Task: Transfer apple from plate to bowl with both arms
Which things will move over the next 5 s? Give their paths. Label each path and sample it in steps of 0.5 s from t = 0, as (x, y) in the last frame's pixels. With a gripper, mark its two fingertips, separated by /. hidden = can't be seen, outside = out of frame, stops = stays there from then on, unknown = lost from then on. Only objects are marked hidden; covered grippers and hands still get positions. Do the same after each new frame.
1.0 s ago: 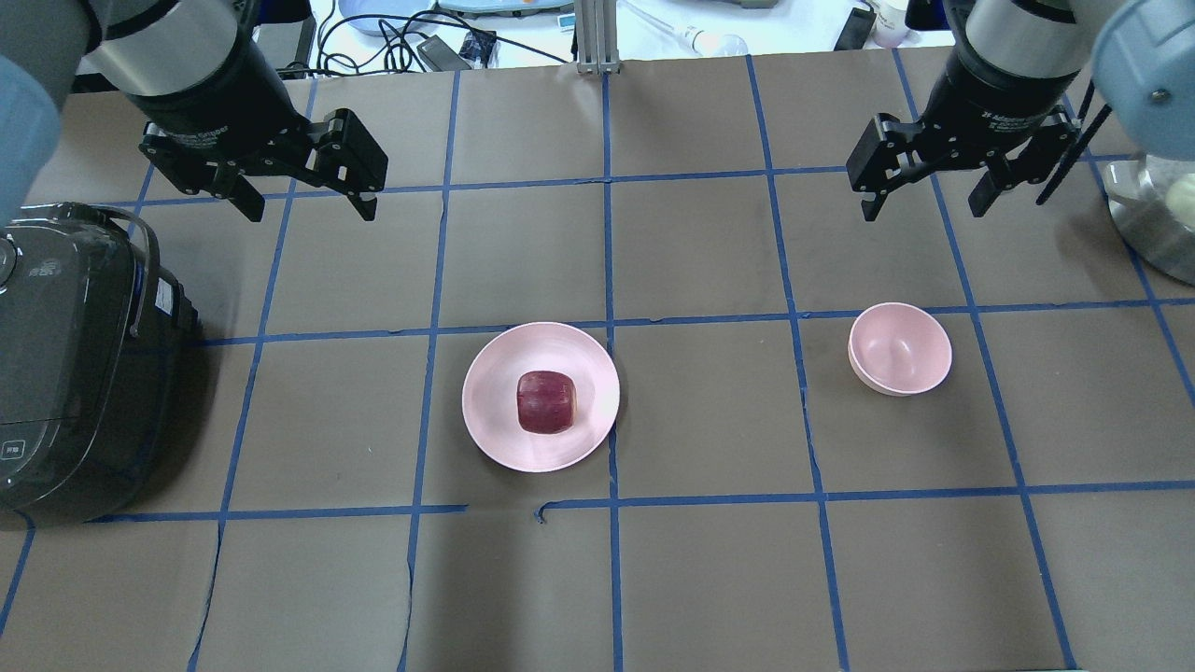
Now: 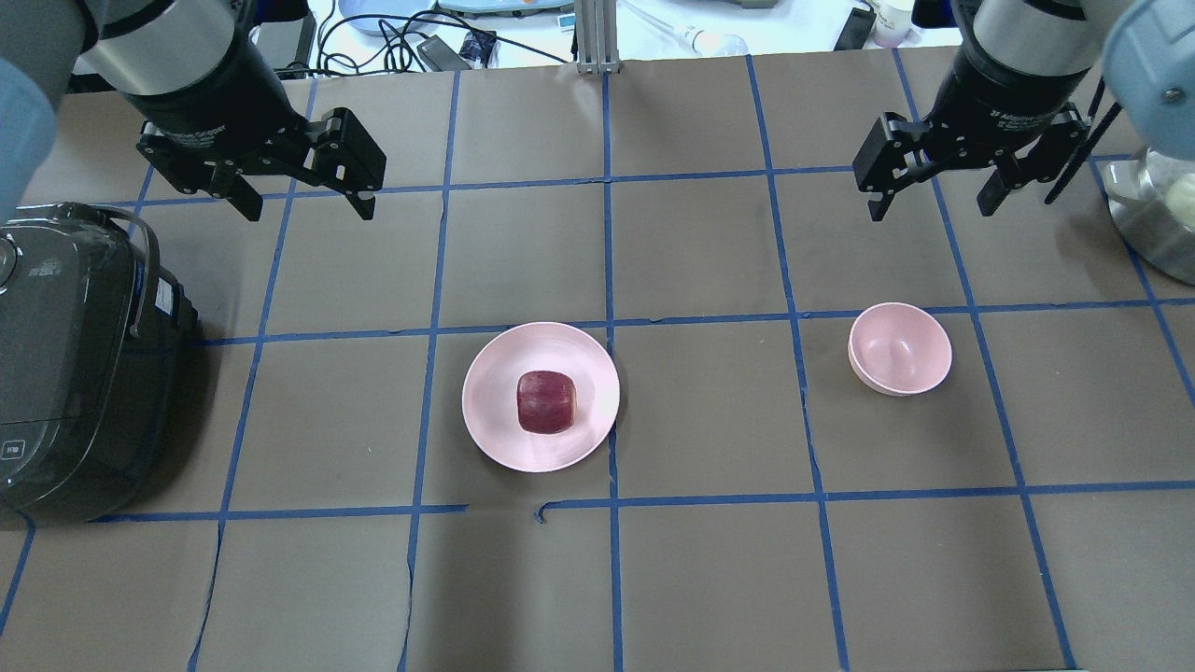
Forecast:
dark red apple: (545, 401) (545, 401) (545, 401) (545, 401) (545, 401) (545, 401) (545, 401) (545, 401) (545, 401) (547, 399) (526, 357)
small pink bowl: (900, 349) (900, 349) (900, 349) (900, 349) (900, 349) (900, 349) (900, 349) (900, 349) (900, 349) (900, 344) (884, 317)
robot's left gripper: (263, 213)/(367, 211) (264, 212)/(367, 210) (265, 216)/(368, 214) (267, 217)/(369, 216) (289, 228)/(389, 225) (395, 263)/(484, 259) (476, 322)/(552, 314) (511, 377)/(583, 377) (513, 396)/(583, 403) (521, 397)/(573, 402) (493, 342)/(547, 343)
robot's right gripper: (879, 212)/(979, 208) (883, 214)/(982, 210) (880, 213)/(979, 209) (868, 221)/(967, 220) (883, 220)/(980, 215) (972, 237)/(1056, 233) (948, 307)/(1021, 306) (920, 342)/(986, 339) (915, 346)/(969, 347) (941, 346)/(944, 346) (908, 322)/(911, 322)

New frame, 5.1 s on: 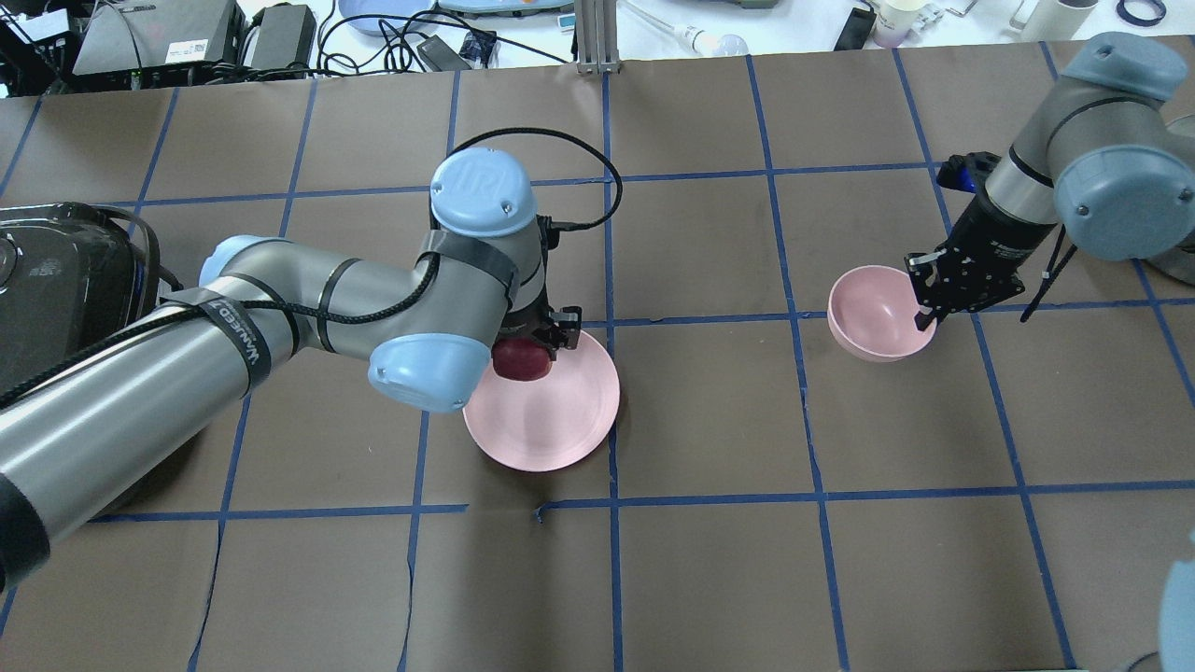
dark red apple: (523, 351) (503, 310) (505, 305) (540, 314) (648, 330) (706, 347) (733, 371) stops
small pink bowl: (881, 314) (752, 329) (723, 364) stops
robot's left gripper: (489, 332)/(543, 333) (474, 304)/(531, 303) (478, 305)/(535, 303) (510, 319)/(565, 309) (616, 339)/(668, 316) (696, 367)/(744, 341) (704, 383)/(750, 359) (694, 380)/(758, 351) (636, 318)/(712, 298) (541, 237)/(632, 229) (397, 222)/(499, 214)
robot's right gripper: (893, 321)/(896, 321) (789, 332)/(793, 332) (766, 369)/(769, 369) (755, 357)/(782, 358) (795, 276)/(866, 277) (882, 255)/(962, 257) (910, 251)/(992, 253) (916, 240)/(1000, 241) (935, 198)/(1027, 200) (861, 193)/(957, 184) (833, 201)/(930, 190)

